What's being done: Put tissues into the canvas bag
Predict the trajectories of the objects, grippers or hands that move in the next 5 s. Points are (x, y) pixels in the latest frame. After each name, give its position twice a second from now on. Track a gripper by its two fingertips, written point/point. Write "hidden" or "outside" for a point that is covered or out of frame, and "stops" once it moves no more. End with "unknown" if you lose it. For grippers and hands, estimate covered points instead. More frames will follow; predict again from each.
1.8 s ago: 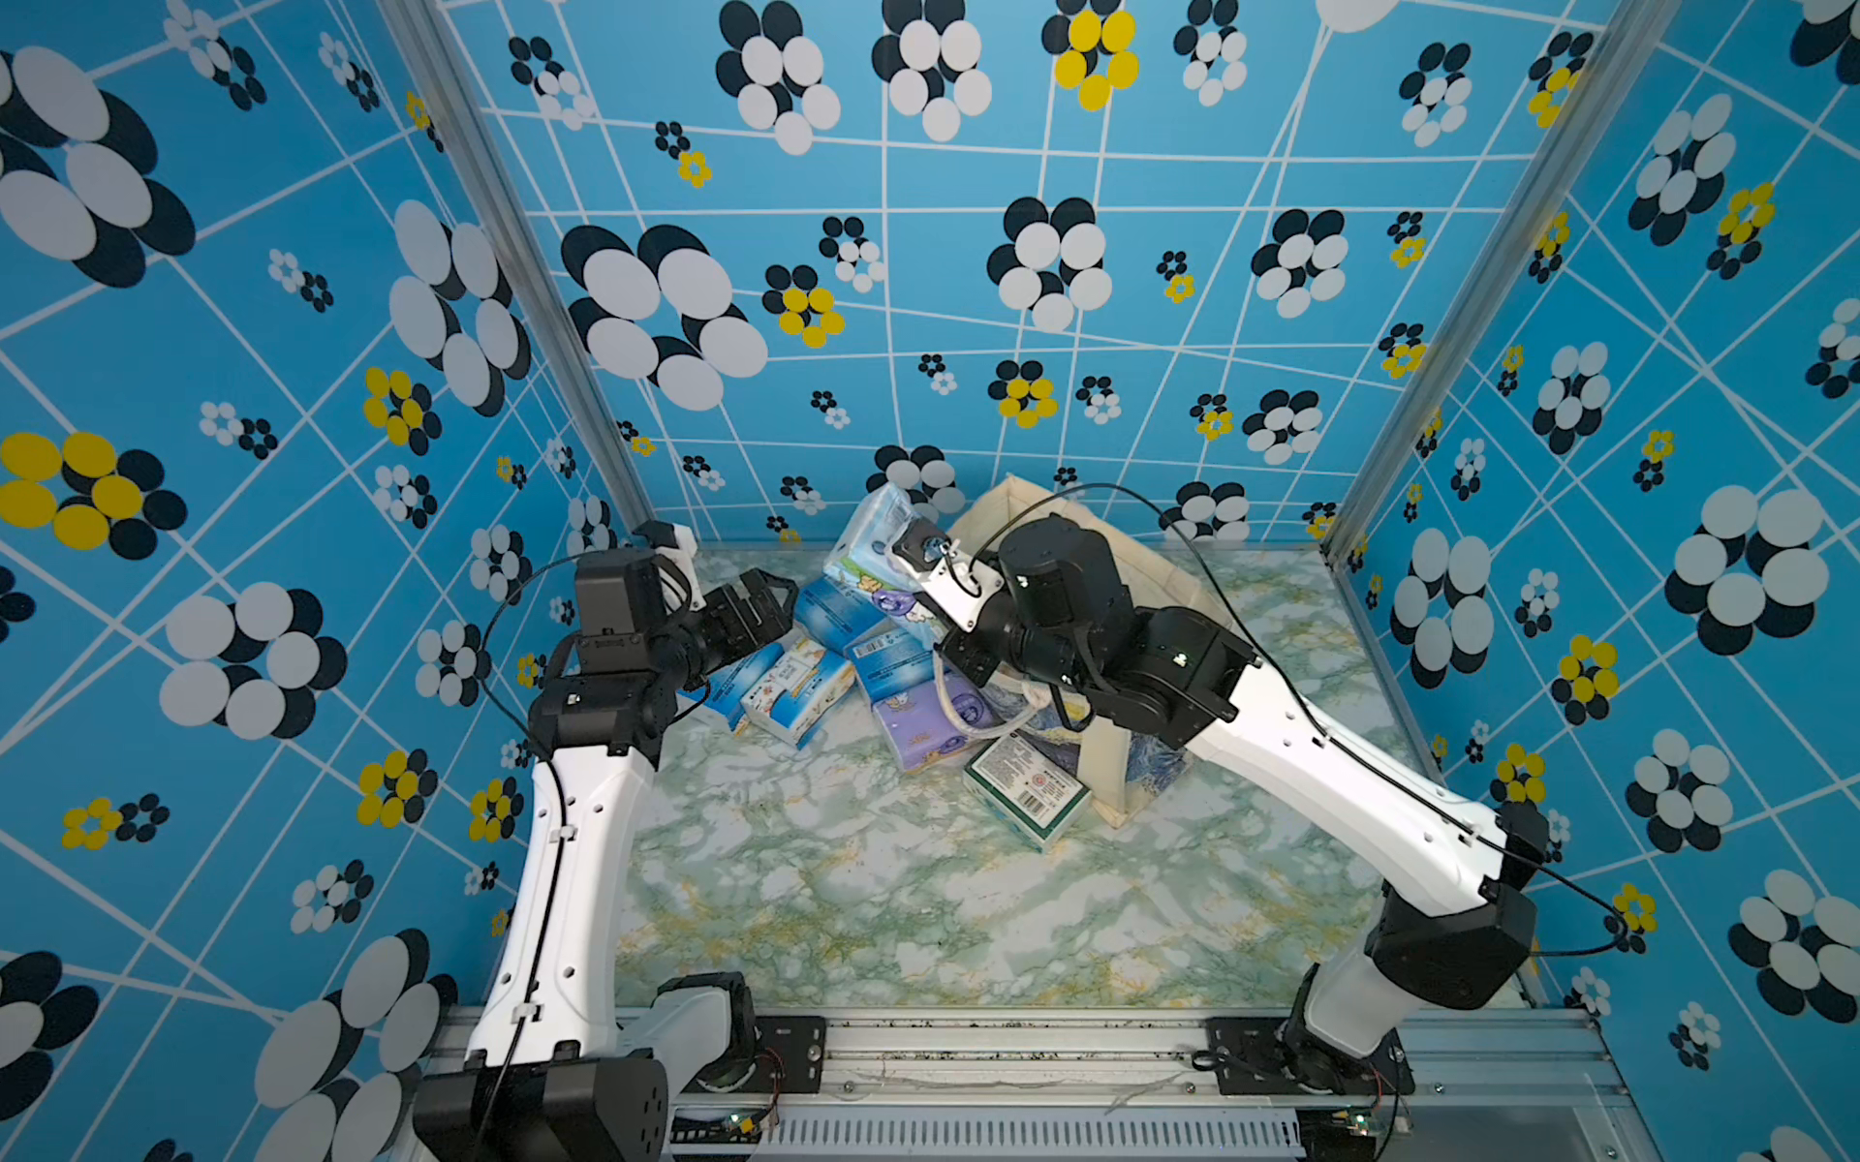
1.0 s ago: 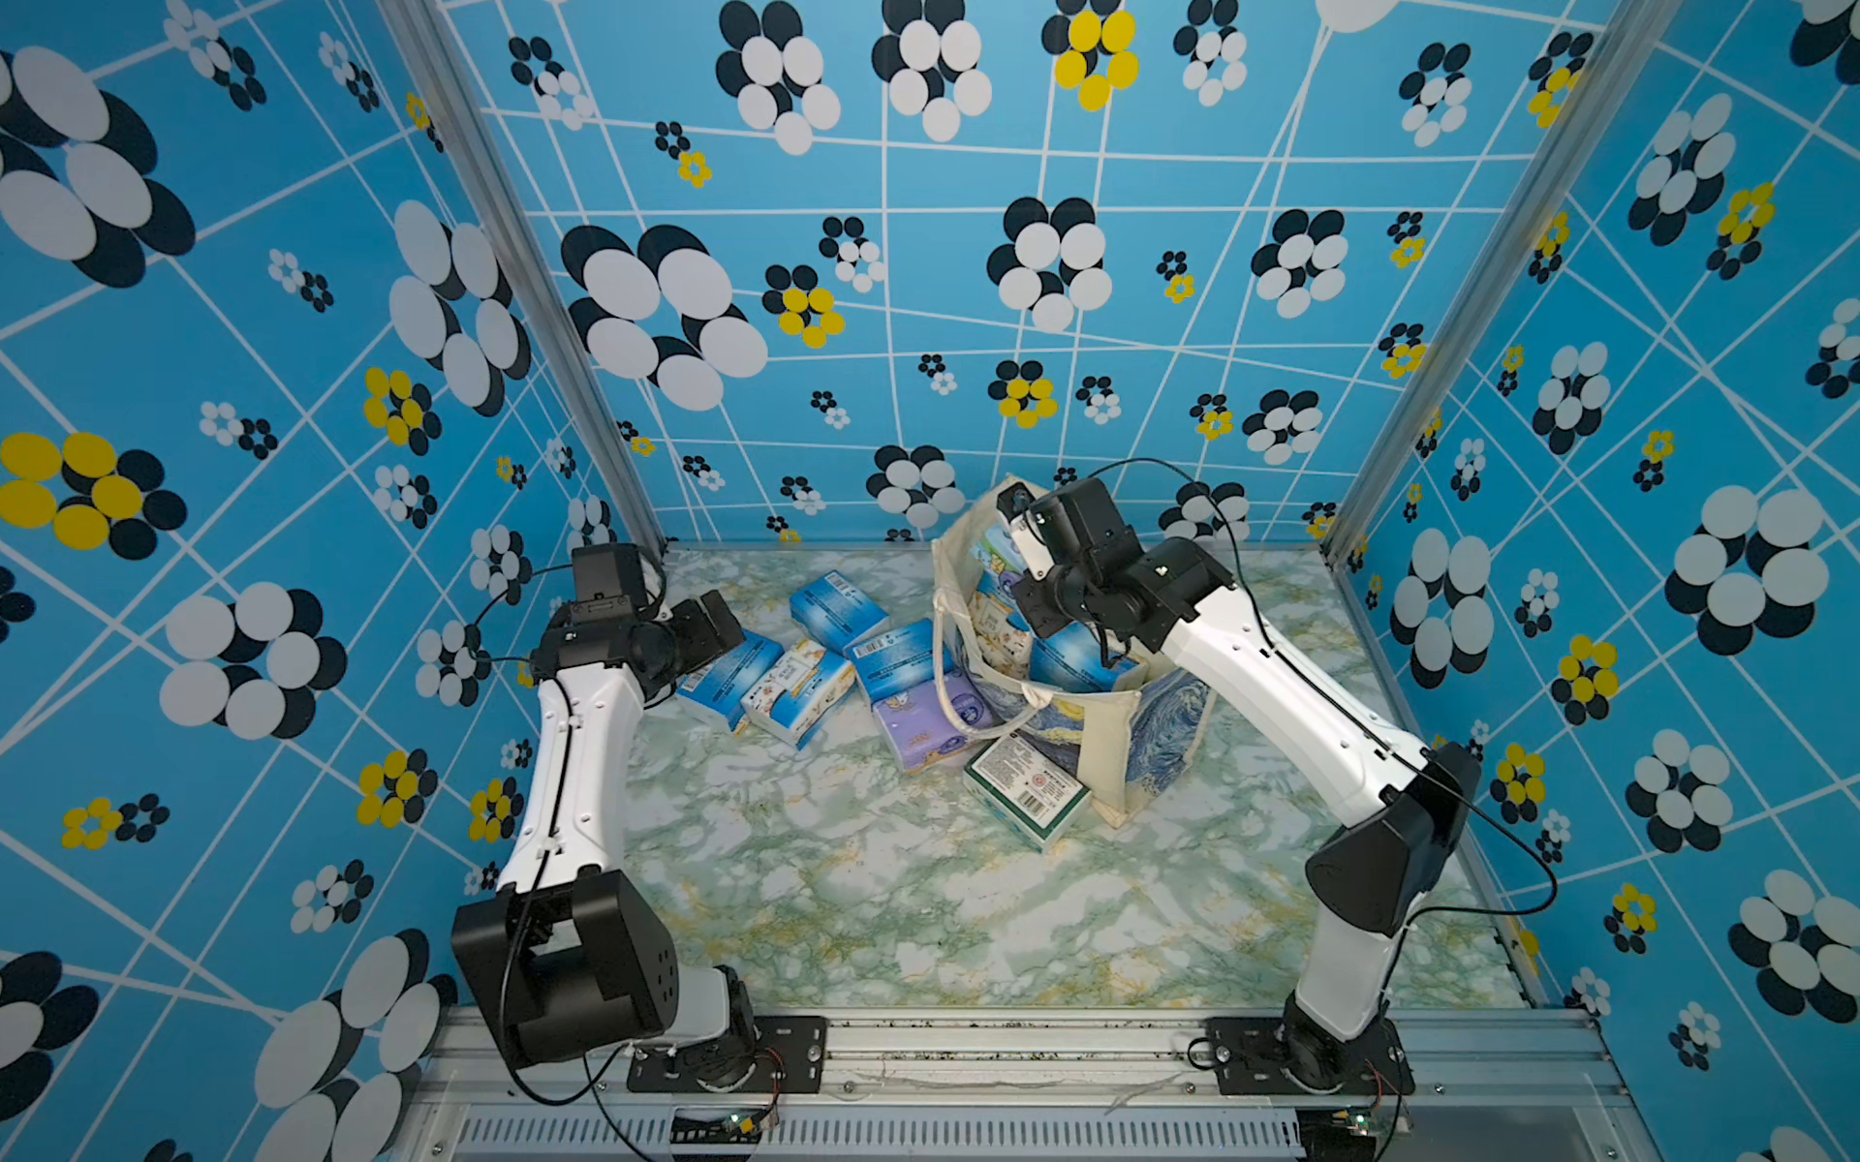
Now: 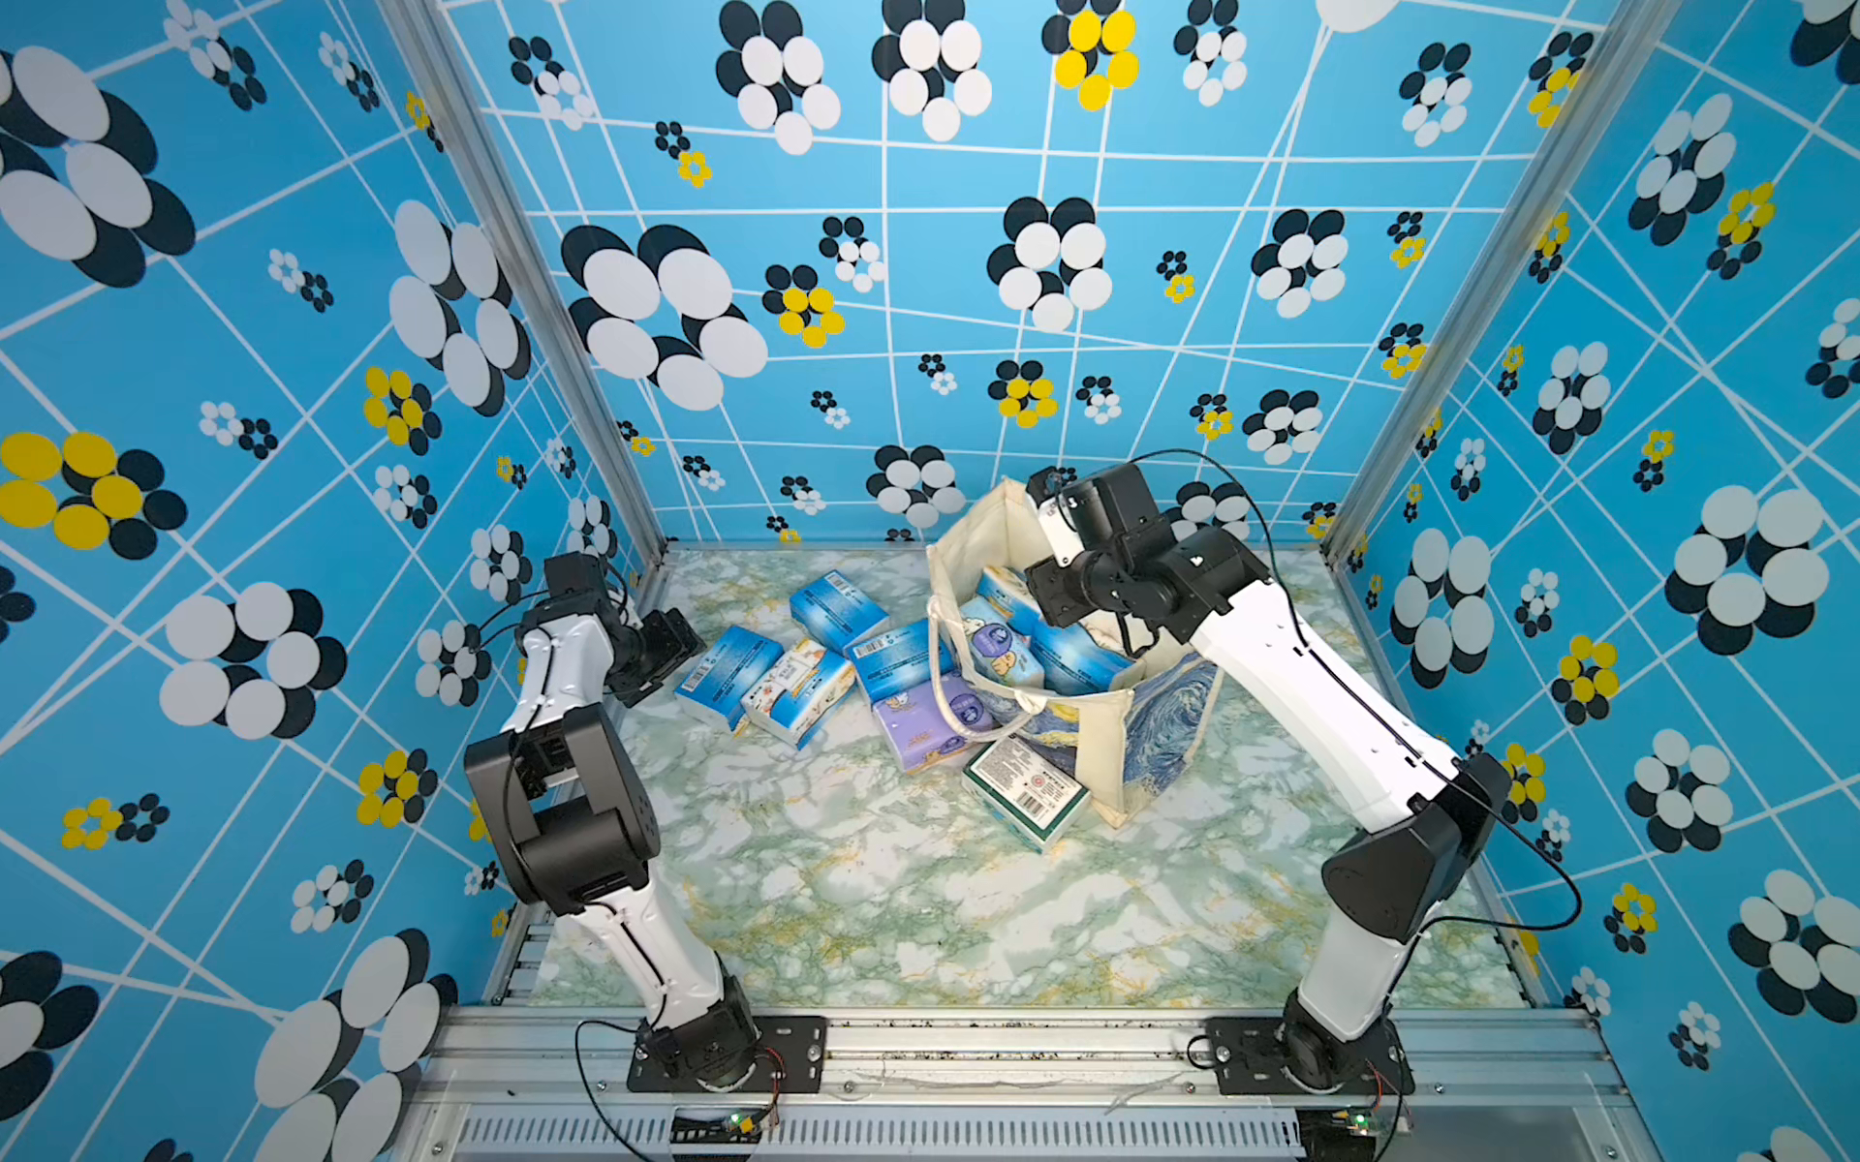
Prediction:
blue tissue pack: (729, 674) (736, 674) (758, 687) (791, 710) (811, 722) (807, 735) (779, 758) (772, 756) (770, 755) (778, 760) (807, 781)
white, orange and blue tissue pack: (796, 691) (798, 694) (821, 704) (853, 709) (868, 710) stops
robot's left gripper: (661, 681)/(703, 645) (687, 683)/(723, 650) (727, 702)/(761, 672) (769, 733)/(806, 706) (784, 748)/(826, 722) (788, 743)/(833, 717) (787, 736)/(834, 710) (762, 711)/(809, 681) (729, 680)/(770, 649) (739, 720)/(776, 688) (770, 745)/(810, 713)
robot's right gripper: (1031, 586)/(1072, 565) (1029, 585)/(1071, 564) (1033, 591)/(1075, 570) (1039, 599)/(1082, 577) (1041, 600)/(1085, 579) (1041, 603)/(1086, 581) (1044, 601)/(1090, 579) (1025, 614)/(1072, 589) (950, 683)/(992, 640) (895, 759)/(934, 712) (865, 807)/(907, 752)

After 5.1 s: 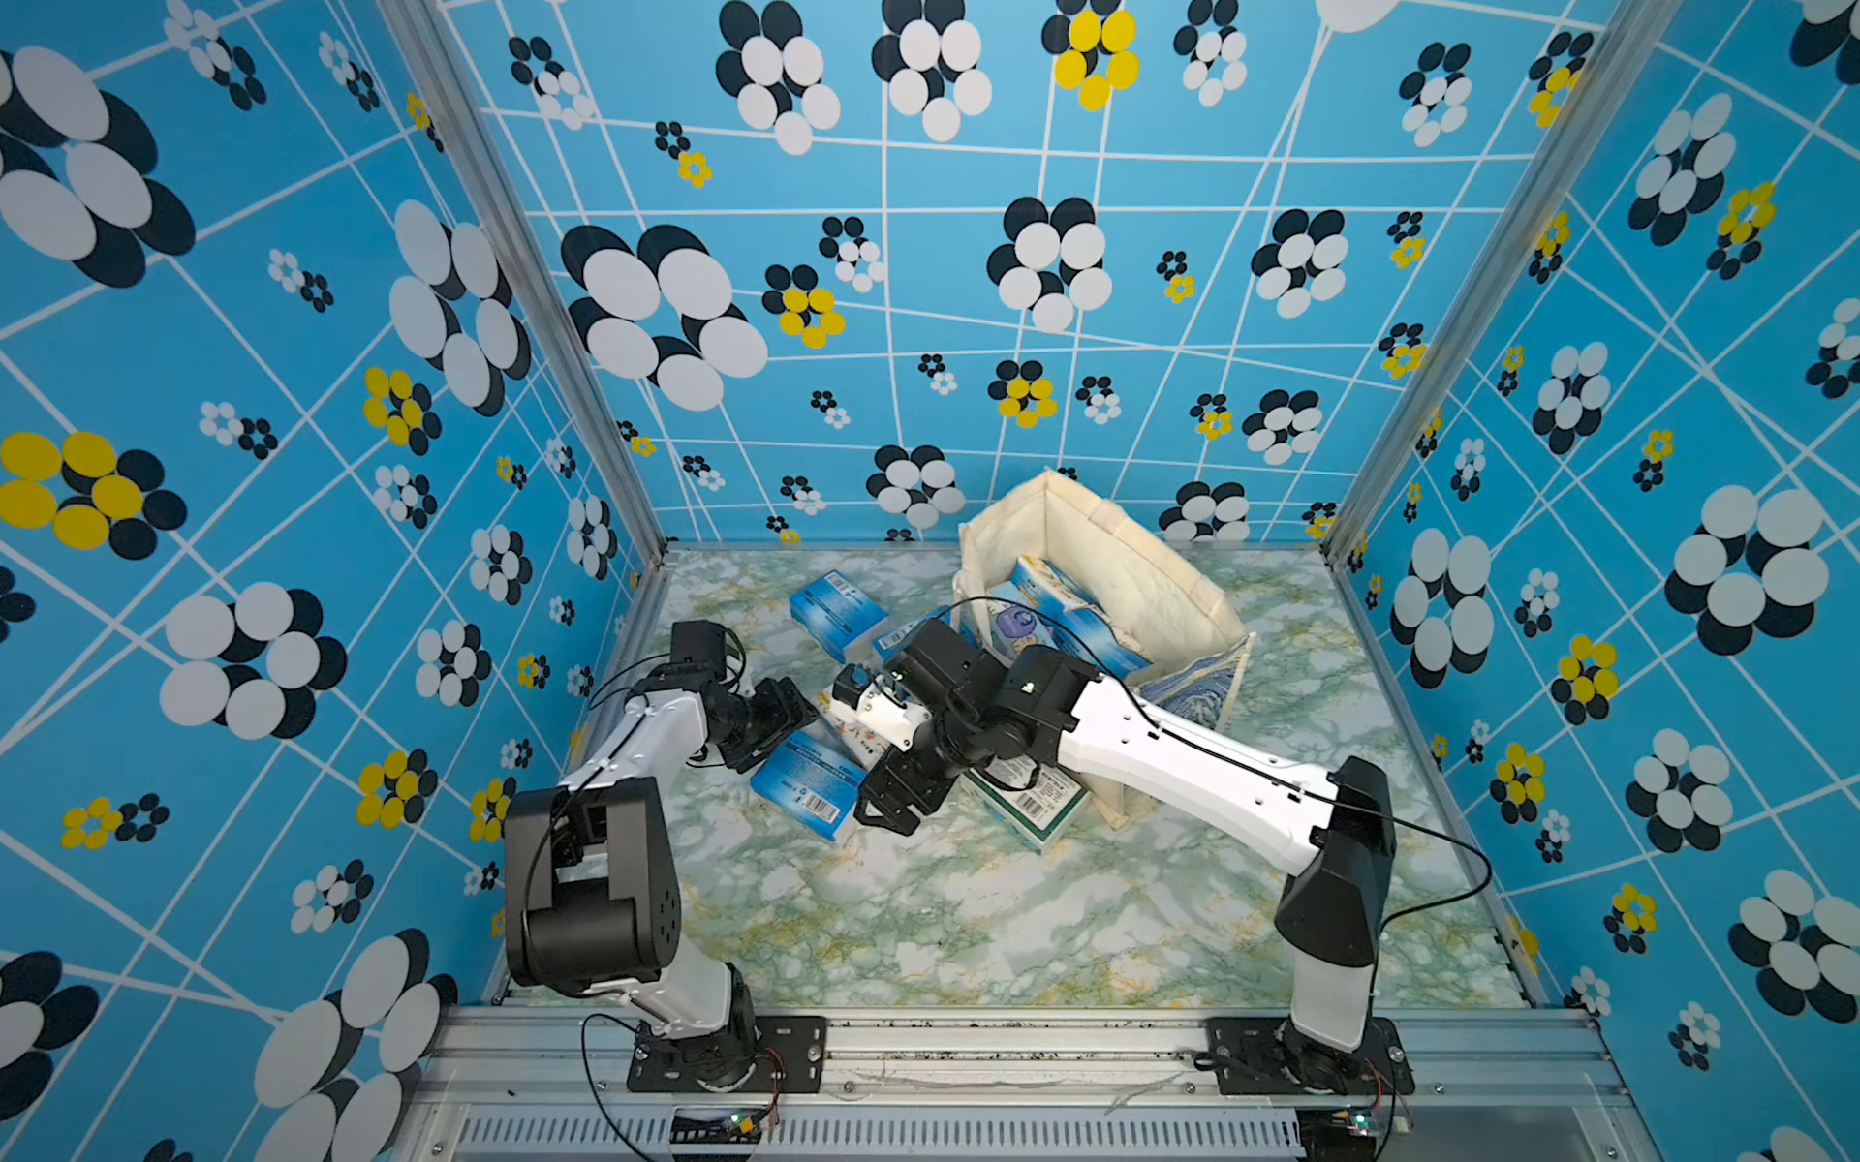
blue tissue pack: (811, 784) (821, 793) (831, 802) (831, 802) (831, 802) (831, 802) (831, 802) (817, 790) (887, 613) (1075, 520) (1077, 555)
robot's left gripper: (779, 746)/(817, 715) (795, 745)/(836, 711) (742, 677)/(799, 636) (729, 645)/(789, 607) (722, 651)/(782, 612) (718, 651)/(778, 611) (719, 650)/(779, 611) (718, 651)/(778, 612) (717, 656)/(778, 618) (734, 645)/(798, 611) (762, 642)/(829, 613)
robot's right gripper: (860, 817)/(901, 760) (851, 829)/(891, 768) (838, 827)/(880, 767) (838, 827)/(883, 769) (839, 840)/(883, 784) (844, 844)/(887, 787) (843, 844)/(882, 789) (840, 816)/(866, 780) (909, 663)/(942, 630) (1069, 561)/(1115, 541) (1069, 597)/(1116, 581)

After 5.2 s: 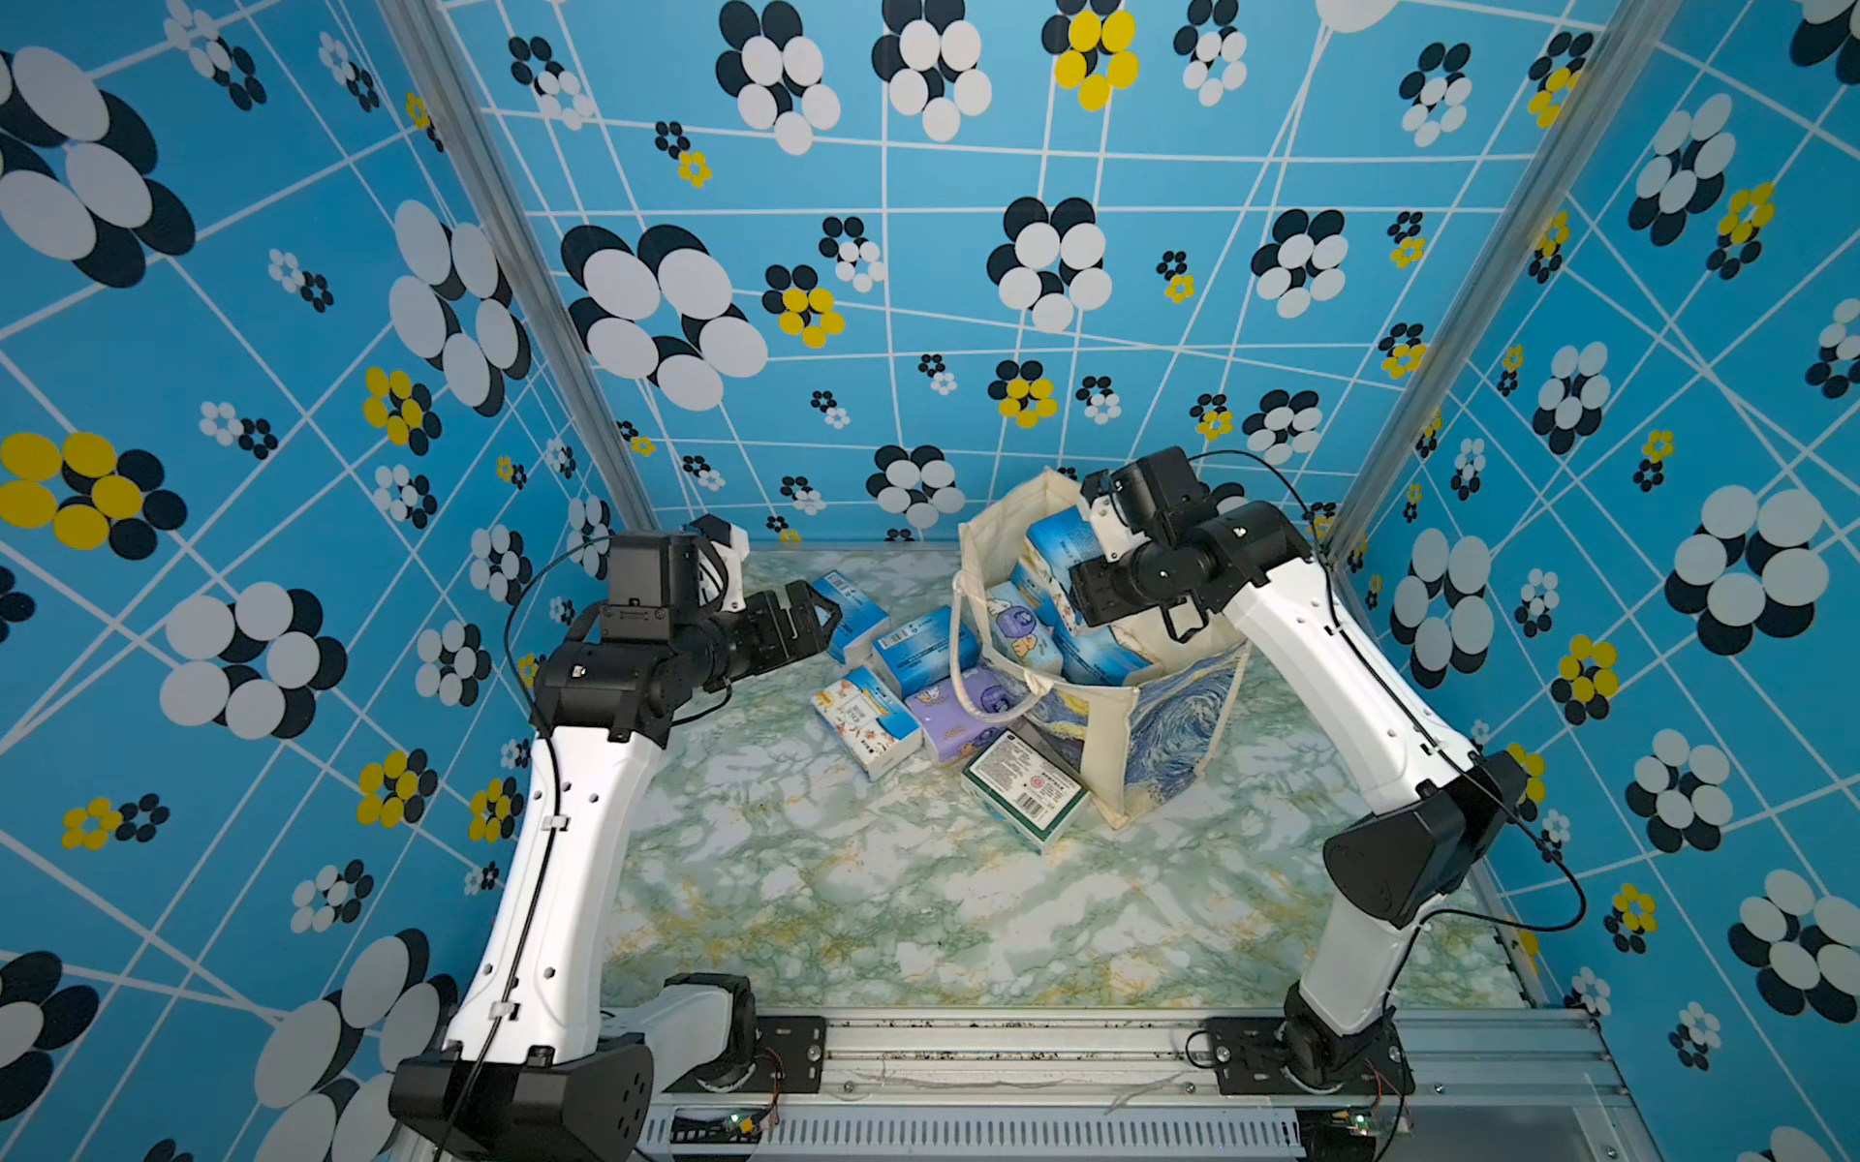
blue tissue pack: (1078, 569) (1080, 592) (1081, 614) (1081, 619) (1081, 619) (1082, 621) (1085, 628) stops
robot's left gripper: (771, 639)/(839, 612) (804, 650)/(874, 630) (887, 526)/(950, 522) (942, 526)/(991, 529) (957, 514)/(1000, 519) (982, 530)/(985, 531) (983, 559)/(986, 559) (989, 587)/(993, 587) (972, 577)/(995, 577) (876, 546)/(926, 545) (795, 639)/(856, 624)
robot's right gripper: (1074, 599)/(1122, 582) (1069, 604)/(1133, 583) (1169, 576)/(1251, 563) (1217, 618)/(1286, 623) (1212, 619)/(1272, 628) (1215, 637)/(1240, 642) (1245, 605)/(1248, 606) (1247, 573)/(1251, 574) (1242, 564)/(1285, 567) (1231, 522)/(1297, 521) (1070, 630)/(1124, 597)

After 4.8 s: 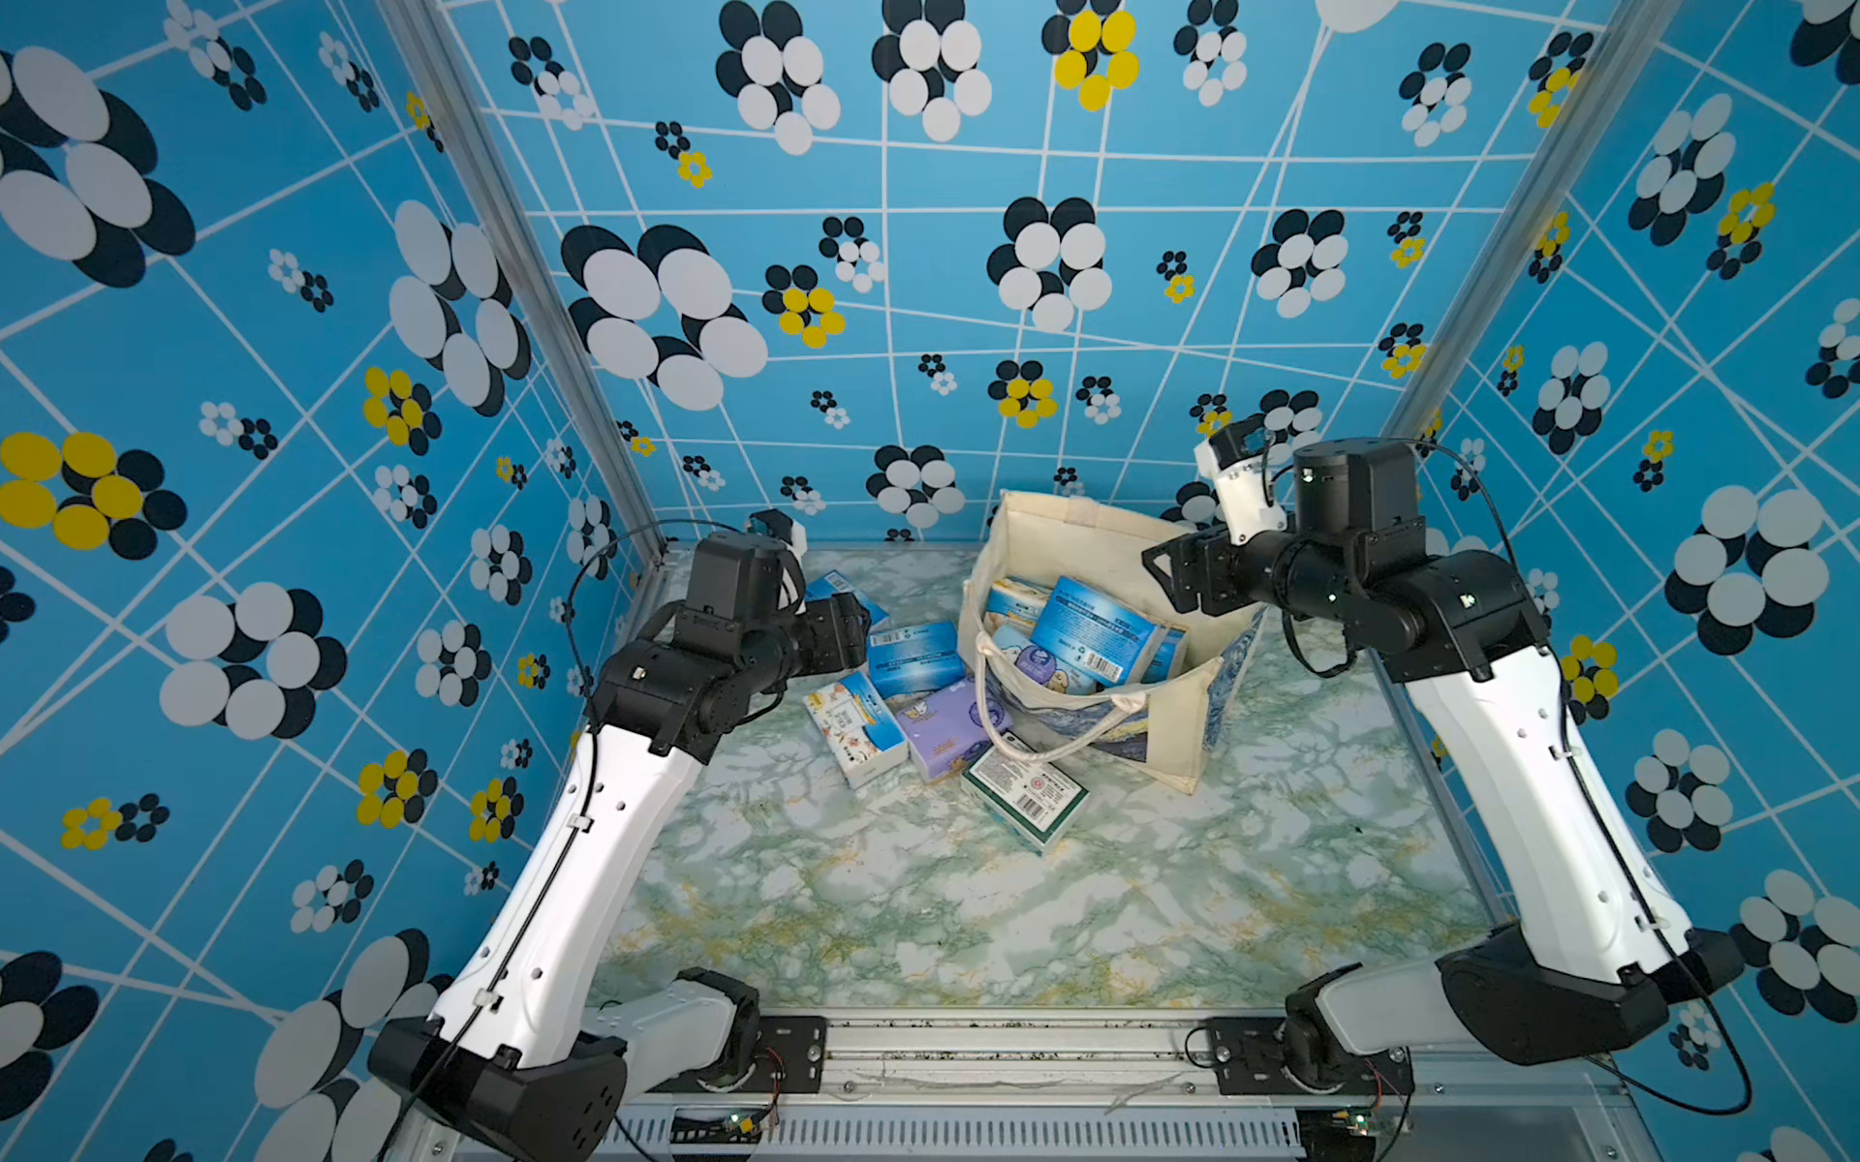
white, orange and blue tissue pack: (857, 729) (857, 729) (857, 729) (857, 729) (856, 731) (854, 740) (856, 758) stops
blue tissue pack: (837, 613) (837, 613) (837, 613) (839, 615) (835, 635) (831, 657) stops
robot's left gripper: (808, 626)/(868, 617) (794, 566)/(844, 552) (815, 553)/(856, 543) (814, 575)/(852, 567) (816, 595)/(847, 589) (816, 652)/(846, 648) (834, 710)/(863, 704) (817, 643)/(859, 631) (787, 569)/(847, 554) (760, 590)/(823, 565) (741, 598)/(805, 569)
robot's right gripper: (1145, 558)/(1208, 537) (1012, 685)/(1060, 650) (1002, 675)/(1054, 640) (990, 676)/(1043, 644) (985, 679)/(1037, 647) (979, 684)/(1029, 653) (976, 687)/(1026, 656) (956, 690)/(1003, 657) (872, 788)/(918, 742) (850, 786)/(902, 734) (849, 787)/(897, 734)

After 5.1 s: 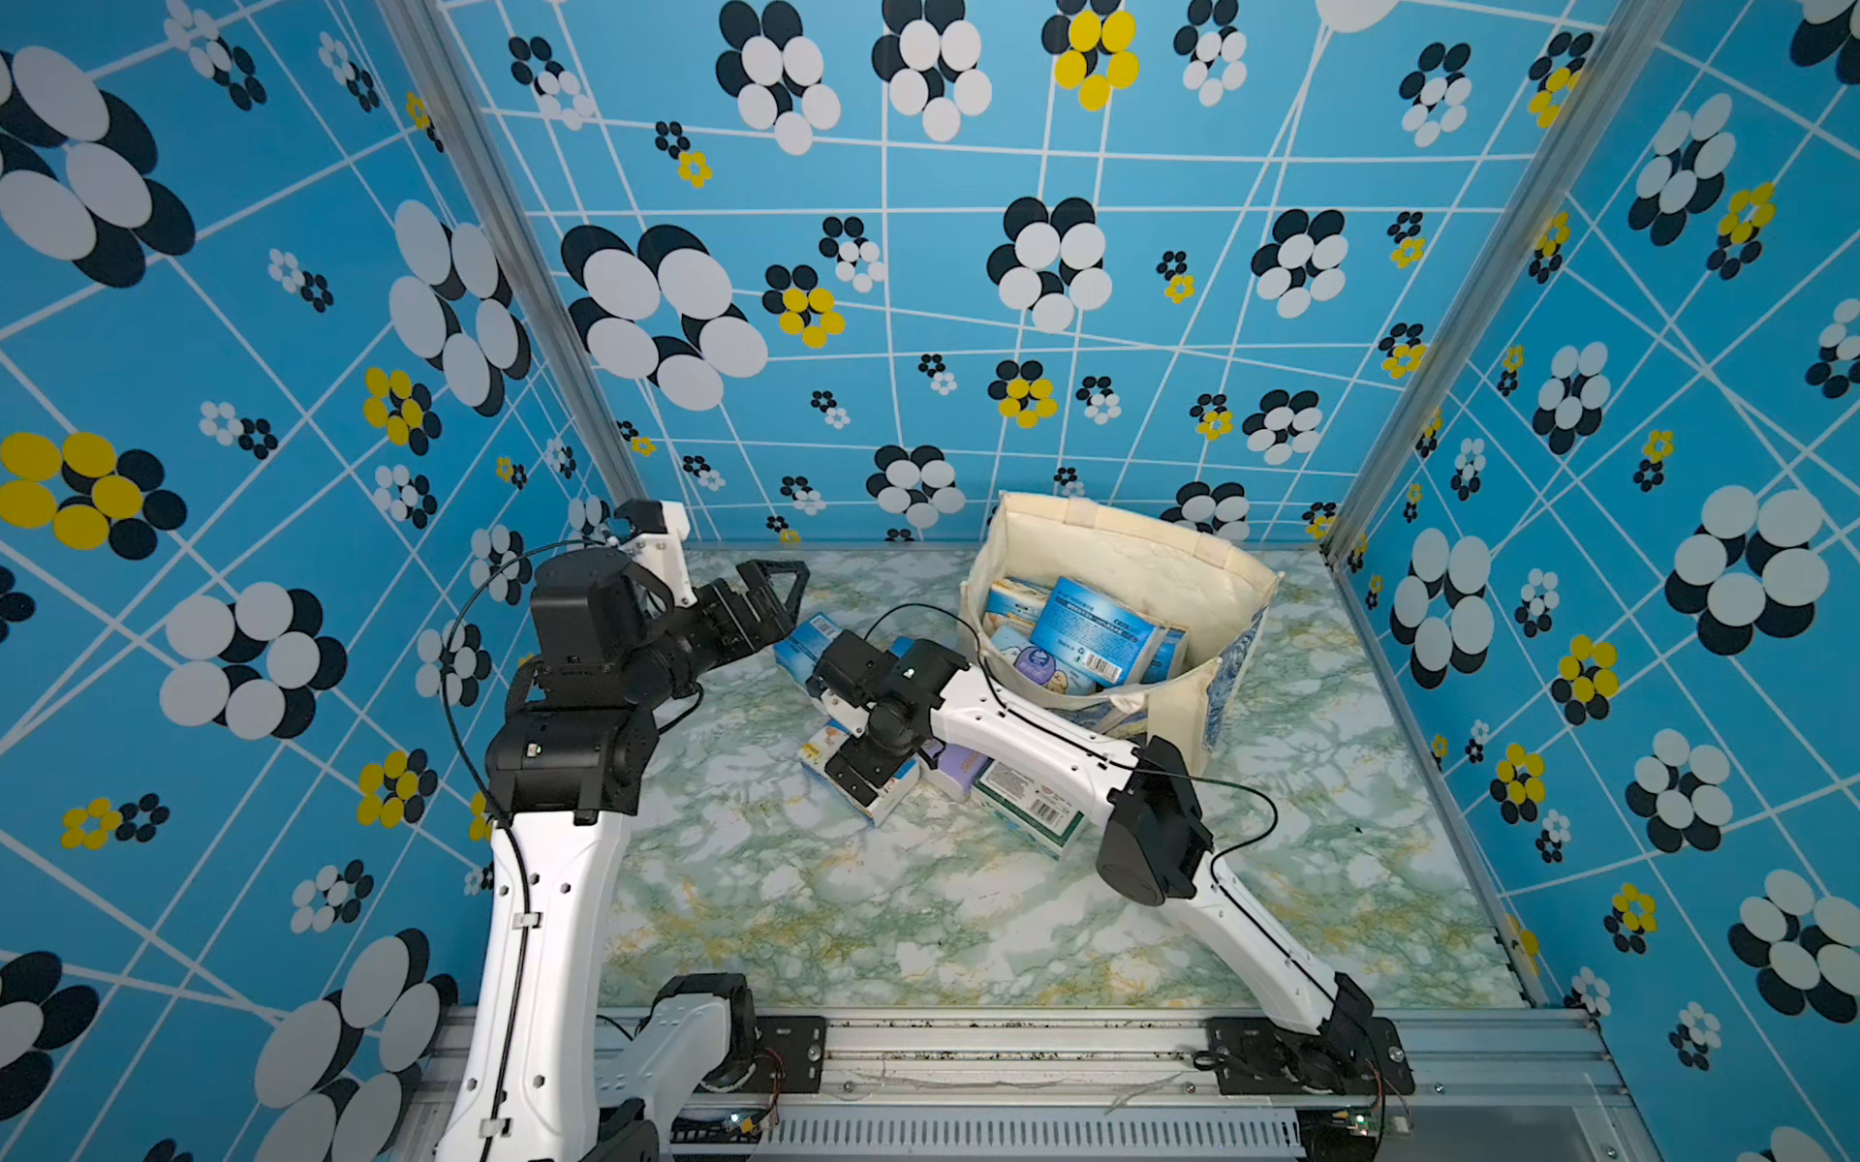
white, orange and blue tissue pack: (857, 767) (857, 767) (857, 767) (857, 767) (857, 767) (857, 767) (823, 718) (861, 622) (999, 523) (1065, 537) (1045, 567)
robot's left gripper: (740, 597)/(804, 569) (743, 598)/(804, 569) (741, 598)/(802, 569) (737, 598)/(798, 568) (736, 598)/(796, 567) (732, 601)/(793, 569) (712, 623)/(780, 590) (717, 619)/(785, 588) (810, 580)/(883, 570) (916, 552)/(971, 557) (946, 537)/(989, 544)
robot's right gripper: (851, 789)/(898, 736) (851, 786)/(899, 733) (847, 791)/(895, 738) (850, 791)/(899, 742) (844, 799)/(893, 751) (841, 796)/(893, 752) (841, 783)/(872, 758) (849, 639)/(881, 616) (1033, 527)/(1075, 509) (1073, 568)/(1117, 549) (1064, 593)/(1107, 568)

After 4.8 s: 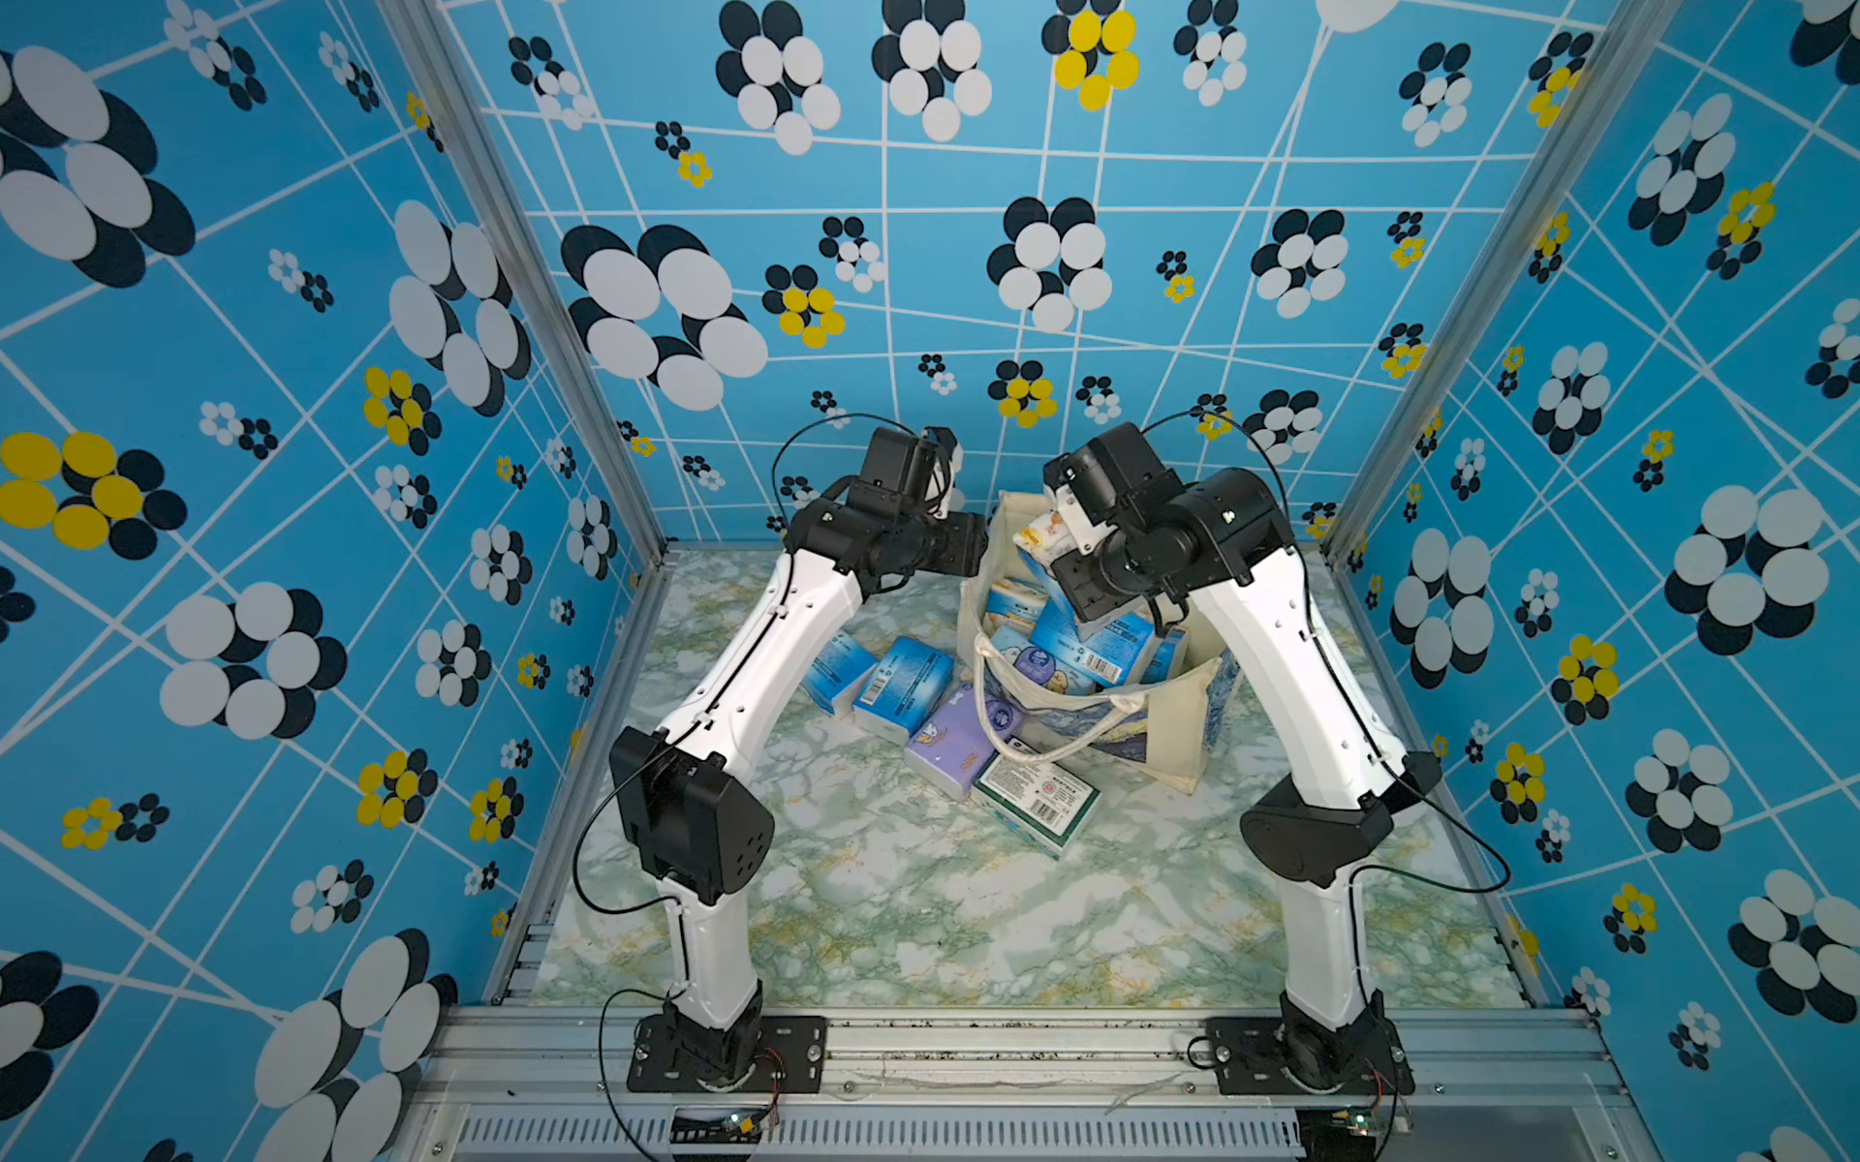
cream canvas bag: (1119, 630) (1119, 630) (1119, 630) (1113, 632) (1110, 633) (1107, 629) (1095, 616) (1078, 619) stops
white, orange and blue tissue pack: (1052, 561) (1032, 581) (1029, 604) (1027, 610) (1026, 613) (1026, 616) (1025, 624) (1014, 612) (1017, 633) stops
purple tissue pack: (959, 738) (959, 738) (959, 738) (959, 738) (959, 738) (958, 739) (955, 746) (945, 776) stops
robot's left gripper: (938, 536)/(987, 543) (967, 554)/(972, 555) (975, 553)/(977, 554) (978, 555)/(979, 556) (984, 554)/(985, 555) (987, 556)/(988, 556) (972, 582)/(974, 582) (943, 562)/(944, 562) (957, 556)/(979, 556) (908, 522)/(940, 521) (819, 602)/(859, 596)
robot's right gripper: (1071, 589)/(1114, 566) (1044, 603)/(1084, 577) (1005, 601)/(1069, 561) (1168, 534)/(1259, 517) (1203, 630)/(1280, 636) (1198, 629)/(1235, 635) (1230, 574)/(1232, 574) (1229, 592)/(1234, 592) (1205, 571)/(1263, 568) (1108, 654)/(1154, 624) (1046, 868)/(1092, 817)

